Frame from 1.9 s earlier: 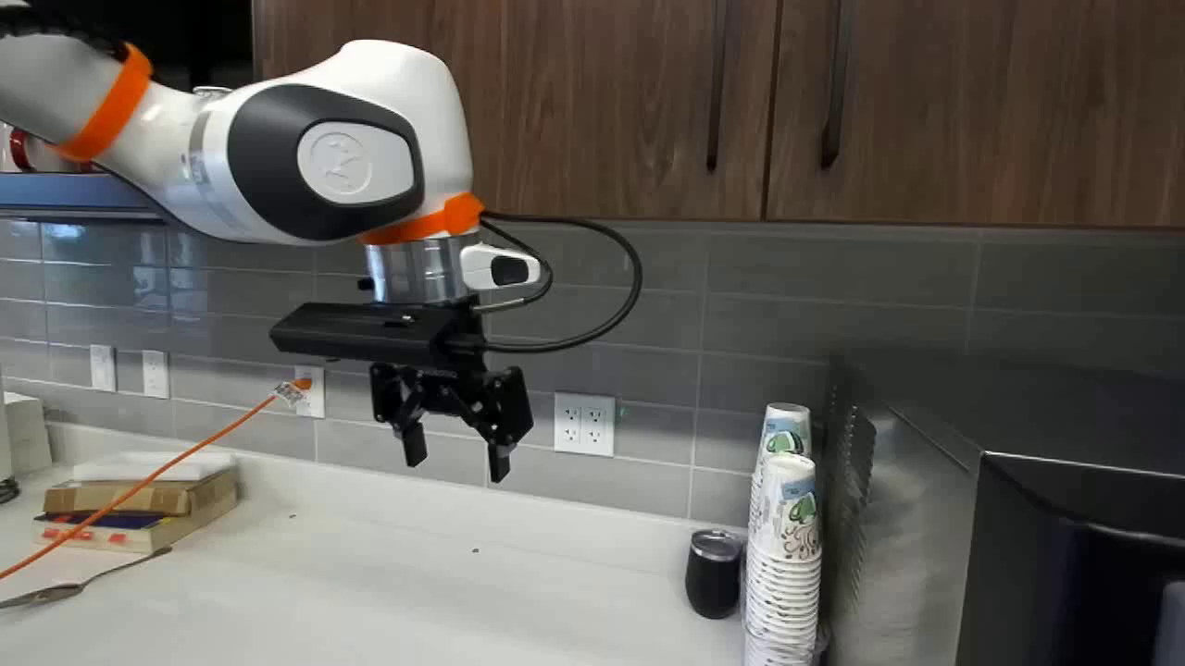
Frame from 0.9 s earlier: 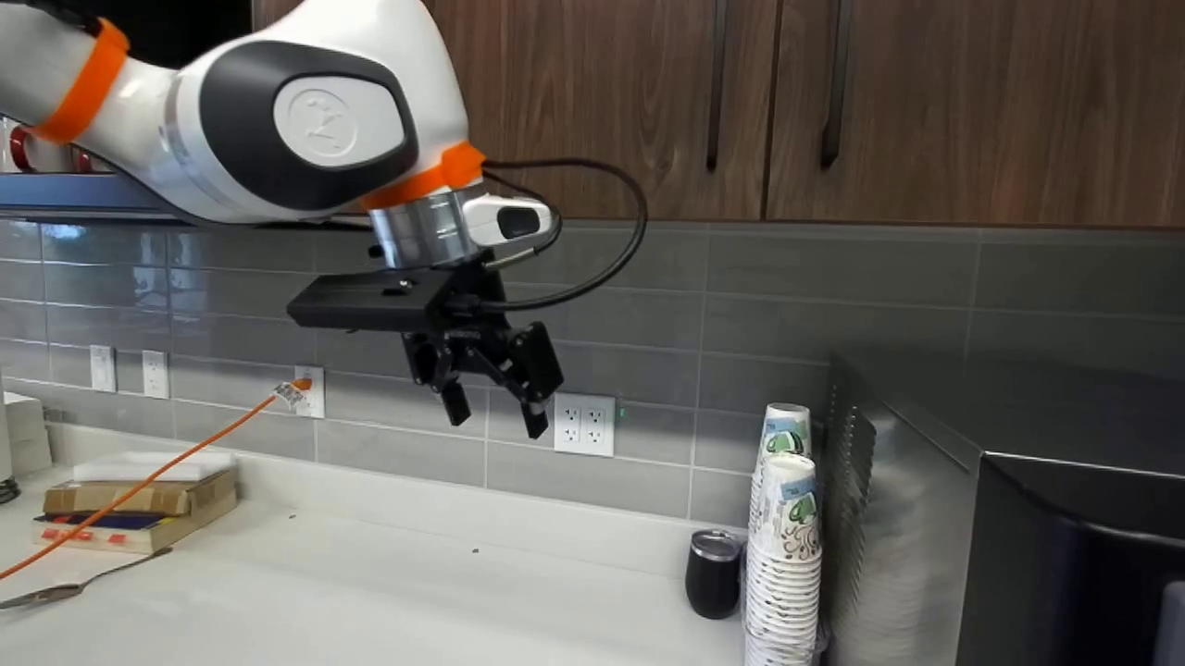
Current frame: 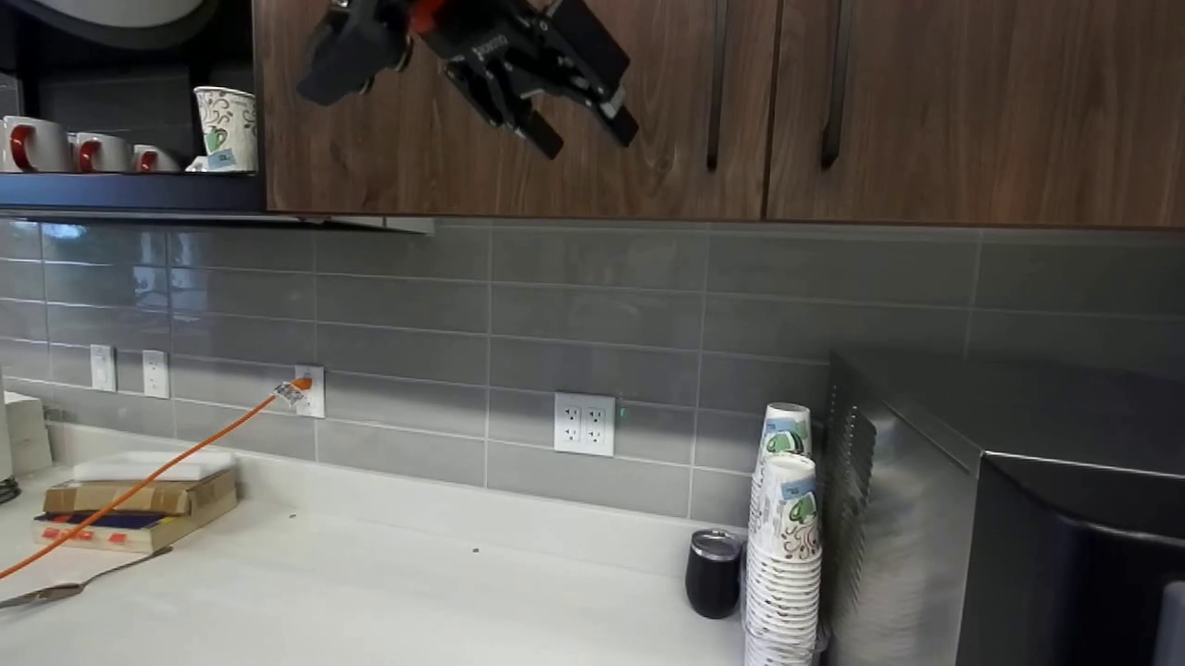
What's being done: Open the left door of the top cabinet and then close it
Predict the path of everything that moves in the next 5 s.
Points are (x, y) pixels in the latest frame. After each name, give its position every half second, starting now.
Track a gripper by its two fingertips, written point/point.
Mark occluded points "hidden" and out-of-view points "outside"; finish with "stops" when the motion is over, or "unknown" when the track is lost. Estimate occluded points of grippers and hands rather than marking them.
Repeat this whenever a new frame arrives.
gripper: (629, 138)/(560, 154) outside/(612, 30) outside/(680, 10) outside/(708, 31) outside/(726, 47) outside/(769, 47) (859, 4)/(787, 56) (834, 20)/(767, 67) (779, 17)/(716, 61) (758, 42)/(699, 82) (761, 52)/(702, 88)

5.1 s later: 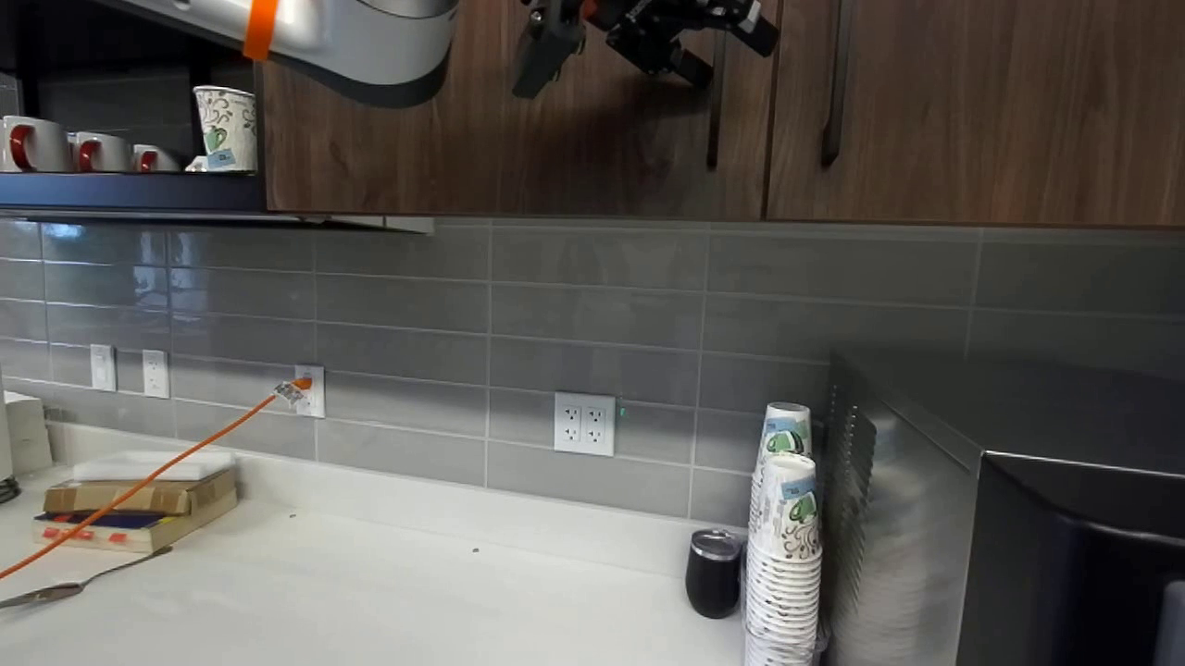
brown wooden cabinet door: (517, 107) (517, 107) (517, 107) (516, 107) (515, 105) (513, 103) (510, 101) (501, 99) (488, 96) (481, 95) (477, 94)
gripper: (770, 46)/(711, 83) (799, 41)/(740, 79) (801, 40)/(742, 79) (797, 18)/(735, 67) (794, 14)/(722, 73) (792, 7)/(712, 74) outside/(701, 66) outside/(687, 42) outside/(676, 20) outside/(667, 16) outside/(658, 17)

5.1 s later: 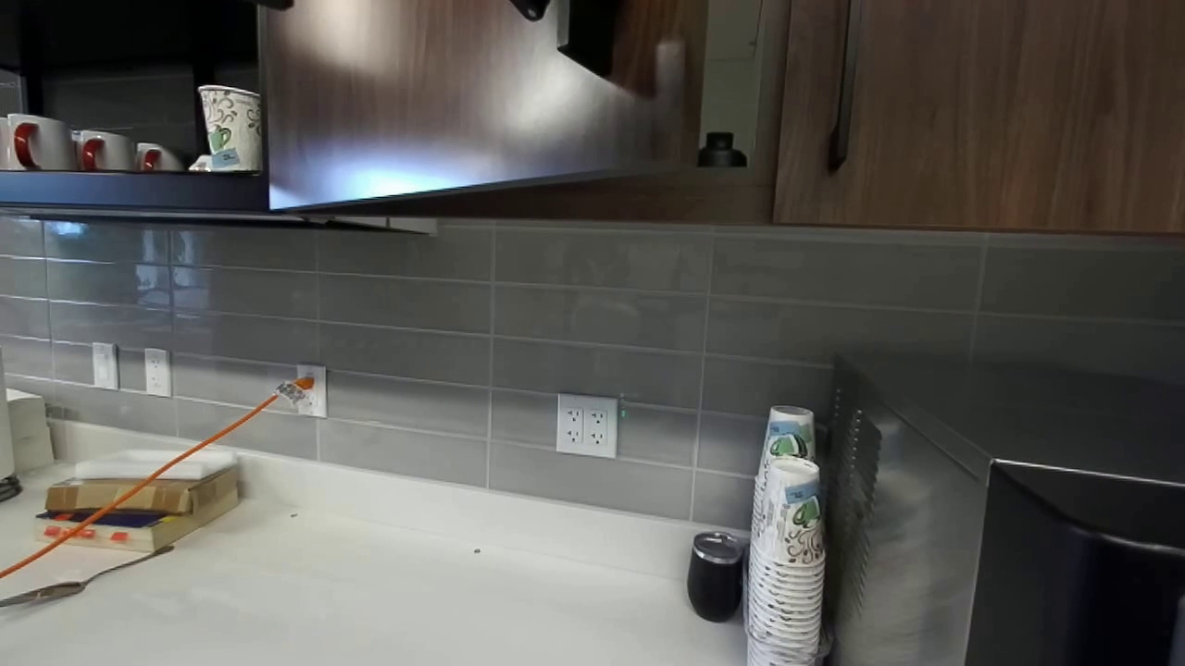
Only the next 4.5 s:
brown wooden cabinet door: (476, 94) (471, 92) (461, 90) (449, 89) (442, 87) (448, 89) (474, 93) (494, 98) (511, 103) (516, 107)
gripper: outside/(655, 17) outside/(642, 22) outside/(621, 14) outside/(596, 3) outside outside/(593, 4) outside/(634, 33) (806, 3)/(676, 69) (800, 51)/(690, 91) (778, 71)/(686, 93)

